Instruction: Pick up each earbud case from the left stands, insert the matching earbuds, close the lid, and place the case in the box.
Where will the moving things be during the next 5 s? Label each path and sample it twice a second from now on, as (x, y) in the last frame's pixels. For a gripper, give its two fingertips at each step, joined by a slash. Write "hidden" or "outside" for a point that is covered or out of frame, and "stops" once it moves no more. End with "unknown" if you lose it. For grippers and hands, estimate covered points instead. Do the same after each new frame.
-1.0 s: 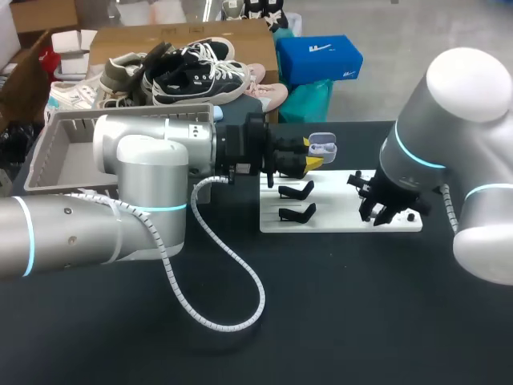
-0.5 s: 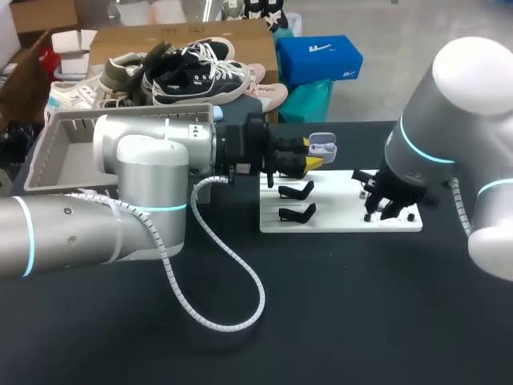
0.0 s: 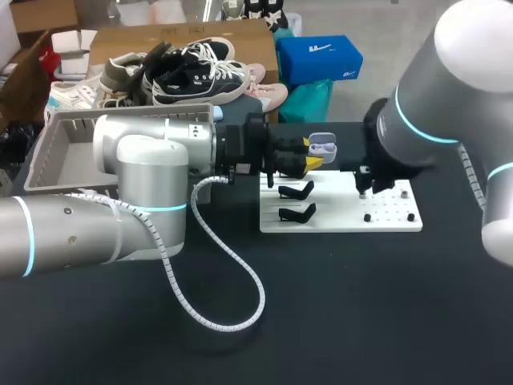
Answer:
lavender earbud: (369, 194) (345, 161) (328, 142) (324, 145) (324, 148) (323, 148) (323, 148) (321, 151) stops
robot's right gripper: (366, 190)/(374, 190) (343, 149)/(350, 146) (322, 137)/(328, 134) (319, 142)/(326, 138) (319, 145)/(325, 142) (318, 146)/(325, 143) (318, 146)/(324, 143) (317, 149)/(323, 146) (316, 150)/(324, 146) (315, 148)/(324, 144) (319, 125)/(330, 121)

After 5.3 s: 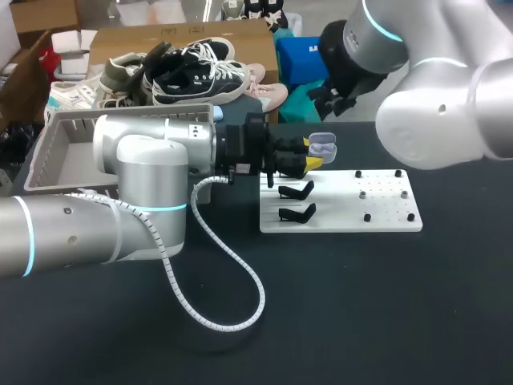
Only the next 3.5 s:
lavender earbud case: (322, 149) (323, 151) (323, 152) (322, 152) (311, 150) (258, 149) (208, 147) (161, 143)
robot's left gripper: (319, 149)/(321, 160) (320, 150)/(321, 161) (319, 150)/(321, 160) (319, 149)/(321, 160) (313, 147)/(315, 157) (256, 145)/(259, 156) (176, 144)/(180, 155) (144, 140)/(149, 150)
robot's right gripper: (322, 115)/(334, 112) (322, 131)/(332, 129) (326, 137)/(337, 134) (334, 120)/(347, 118) (359, 139)/(373, 139) (352, 153)/(366, 153) (336, 151)/(353, 151) (332, 154)/(349, 154)

